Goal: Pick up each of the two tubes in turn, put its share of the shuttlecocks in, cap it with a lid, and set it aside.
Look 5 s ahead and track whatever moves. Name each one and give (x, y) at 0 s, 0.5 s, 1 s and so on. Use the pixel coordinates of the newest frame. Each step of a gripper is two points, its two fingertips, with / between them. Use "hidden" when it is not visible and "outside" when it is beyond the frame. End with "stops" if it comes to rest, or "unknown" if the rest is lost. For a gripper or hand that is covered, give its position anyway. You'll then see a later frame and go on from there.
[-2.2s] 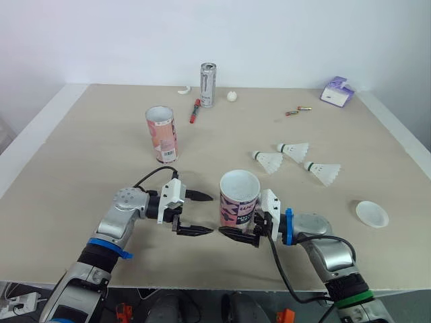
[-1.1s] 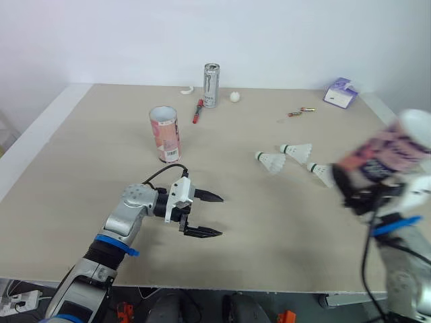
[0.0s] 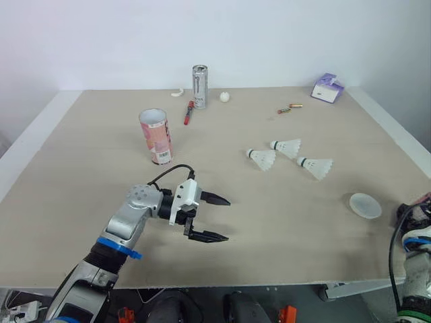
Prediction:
pink tube with dark label: (424, 207) (422, 209) (420, 214) (420, 213) (420, 216) stops
pink tube with barcode: (157, 137) (158, 137) (157, 137) (156, 135) (158, 133) (160, 133) (159, 133) (158, 132) (158, 131) (158, 129) (199, 147)
left gripper: (231, 204)/(229, 239) (232, 204)/(230, 238) (235, 199)/(234, 234) (224, 184)/(231, 213) (181, 168)/(203, 182) (143, 164)/(172, 166) (144, 155)/(171, 156) (147, 150)/(176, 152) (149, 148)/(176, 149) (151, 146)/(176, 147) (188, 159)/(201, 172)
right gripper: (402, 205)/(430, 201) (395, 205)/(424, 200) (384, 222)/(420, 216) (335, 216)/(373, 206) (267, 191)/(284, 166) (244, 182)/(254, 158) (242, 183)/(253, 159) (242, 182)/(253, 158) (243, 182)/(254, 158) (243, 182)/(255, 159) (259, 178)/(280, 164)

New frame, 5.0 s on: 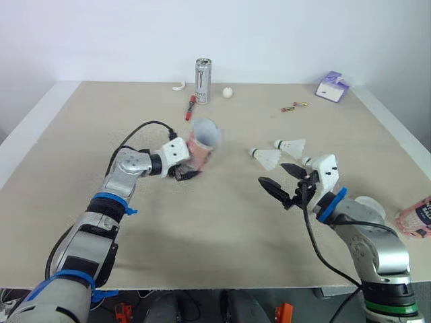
pink tube with barcode: (199, 147) (216, 175) (217, 176) (217, 179) (218, 179) stops
white shuttlecock: (266, 158) (266, 158) (263, 157) (264, 156) (270, 149) (278, 131) (263, 147) (241, 161) (234, 169) stops
left gripper: (188, 159)/(201, 172) (201, 184)/(205, 204) (201, 184)/(207, 203) (201, 186)/(204, 205) (202, 186)/(205, 205) (203, 186)/(207, 205) (205, 185)/(210, 205) (206, 186)/(211, 206) stops
right gripper: (259, 178)/(280, 164) (258, 164)/(281, 160) (251, 158)/(273, 155) (249, 157)/(267, 154) (261, 153)/(269, 149) (271, 139)/(278, 137) (261, 160)/(267, 153) (253, 172)/(251, 151) (308, 153)/(337, 138) (319, 168)/(346, 166) (303, 169)/(330, 166)

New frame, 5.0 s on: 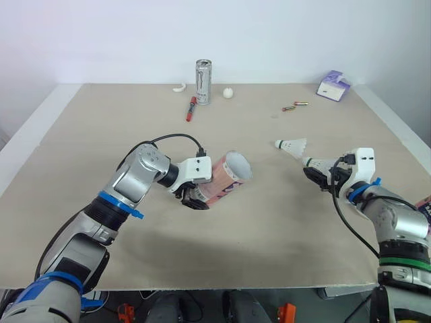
white shuttlecock: (322, 168) (322, 168) (336, 164) (275, 136) (261, 148) (247, 159) (235, 169) stops
white shuttlecock: (292, 147) (292, 147) (294, 147) hidden hidden hidden (294, 147) (292, 147) (292, 147) (290, 145) (278, 136)
right gripper: (303, 169)/(330, 166) (310, 167)/(323, 165) (325, 167)/(331, 164) (269, 152)/(275, 147) (276, 148)/(287, 143) (283, 143)/(299, 140) (288, 141)/(308, 138) (284, 145)/(305, 142) (281, 148)/(299, 144) (279, 146)/(289, 142) (270, 145)/(279, 139)

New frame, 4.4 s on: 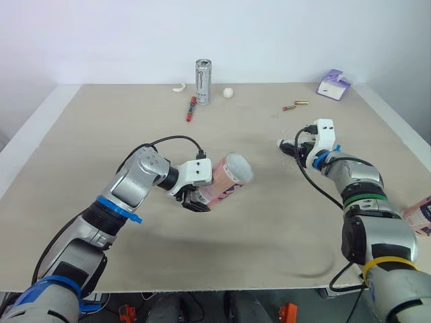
pink tube with dark label: (421, 217) (421, 217) (421, 217) hidden (423, 219) (424, 221) hidden (426, 221) (426, 223) hidden (428, 232)
pink tube with barcode: (222, 180) (222, 180) (222, 180) (222, 180) (224, 181) (228, 182) (232, 182) (230, 182) (230, 182) (235, 182) (243, 184)
white shuttlecock: (293, 147) (280, 138) (267, 129) (253, 156) (238, 169) (242, 171) (244, 173) hidden (241, 174) (246, 172) (249, 172)
round white plastic lid: hidden hidden (374, 208) (374, 208) (376, 209) (379, 211) hidden hidden hidden (387, 215) (393, 219)
left gripper: (206, 190)/(210, 211) (206, 190)/(211, 211) (207, 190)/(211, 211) (207, 190)/(211, 211) (209, 190)/(213, 211) (211, 190)/(215, 211) (215, 190)/(219, 211) (214, 190)/(218, 210) (214, 190)/(218, 210) (220, 191)/(224, 211) (236, 193)/(242, 215)
right gripper: (280, 146)/(291, 143) (272, 145)/(281, 140) (264, 145)/(271, 137) (251, 172)/(257, 165) (272, 153)/(283, 109) (256, 161)/(258, 151) (235, 173)/(235, 170) (224, 179)/(224, 177) (225, 175)/(225, 172) (251, 158)/(251, 156) (302, 145)/(303, 143)

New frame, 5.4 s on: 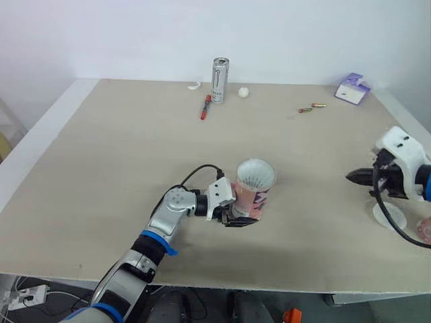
round white plastic lid: (390, 216) (388, 215) (388, 215) (387, 215) (385, 215) (384, 215) (362, 205) (312, 180) (267, 160) (257, 169) (256, 174)
right gripper: (345, 178)/(347, 176) (360, 207)/(376, 194) (363, 221)/(385, 206) (359, 223)/(382, 212) (363, 223)/(380, 214) (367, 223)/(379, 216) (353, 215)/(360, 209) (313, 195)/(315, 189) (276, 179)/(275, 174) (267, 186)/(266, 182) (267, 190)/(266, 186)

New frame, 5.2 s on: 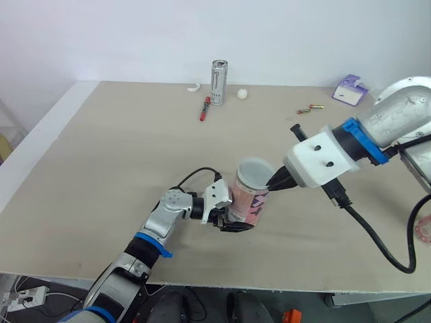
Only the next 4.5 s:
round white plastic lid: (256, 174) (254, 173) (253, 174) (253, 175) (254, 175) (253, 176) (252, 178) stops
left gripper: (247, 203)/(254, 227) (247, 203)/(254, 227) (247, 203)/(253, 227) (246, 203)/(253, 227) (245, 203)/(251, 227) (244, 203)/(251, 227) (244, 203)/(250, 228) (242, 204)/(249, 229) (242, 203)/(248, 229) (240, 199)/(241, 229)
right gripper: (267, 189)/(266, 185) (266, 189)/(264, 185) (265, 190)/(261, 183) (267, 186)/(263, 176) (249, 151)/(249, 147) (243, 171)/(243, 168) (242, 176)/(242, 173) (260, 172)/(260, 169) (293, 163)/(294, 158) (269, 210)/(275, 188)

